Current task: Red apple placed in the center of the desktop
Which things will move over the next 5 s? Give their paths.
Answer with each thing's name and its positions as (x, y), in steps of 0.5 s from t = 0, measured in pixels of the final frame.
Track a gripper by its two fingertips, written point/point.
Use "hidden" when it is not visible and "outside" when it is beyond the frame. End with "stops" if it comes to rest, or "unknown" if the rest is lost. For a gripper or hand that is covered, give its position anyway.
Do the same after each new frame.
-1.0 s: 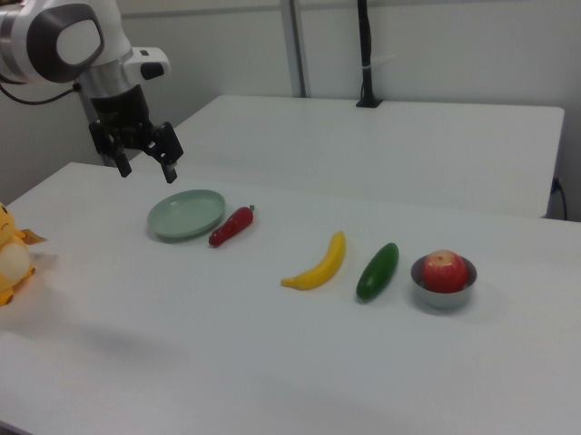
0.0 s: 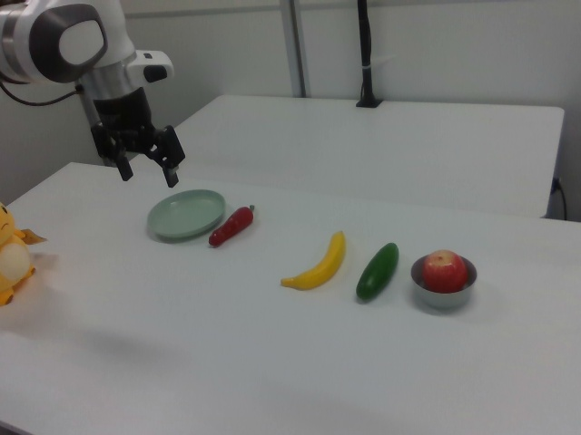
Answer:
red apple: (445, 273) (445, 273) (445, 273) (445, 273) (445, 273) (445, 273) (445, 273) (445, 273) (445, 272) (440, 249) (419, 216)
gripper: (173, 185)/(132, 179) (216, 181)/(173, 175) (295, 175)/(252, 173) (368, 194)/(325, 190) (419, 217)/(376, 213) (453, 243)/(412, 235) (463, 262)/(422, 253) (460, 269)/(427, 261) (459, 268)/(428, 261) (459, 251)/(428, 246) (438, 206)/(407, 202)

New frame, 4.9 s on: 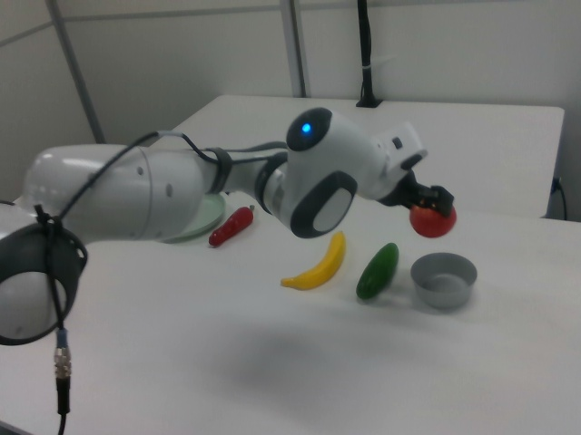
red apple: (433, 216) (351, 220) (283, 239) (243, 288) (207, 331) (211, 334) (210, 338) (206, 343) (203, 348) stops
gripper: (447, 210)/(415, 206) (378, 197)/(345, 192) (293, 226)/(259, 223) (227, 286)/(191, 282) (230, 326)/(196, 322) (236, 329)/(206, 324) (229, 331)/(195, 324) (229, 304)/(189, 296) (213, 236)/(171, 226) (184, 185)/(141, 172) (169, 169)/(126, 159)

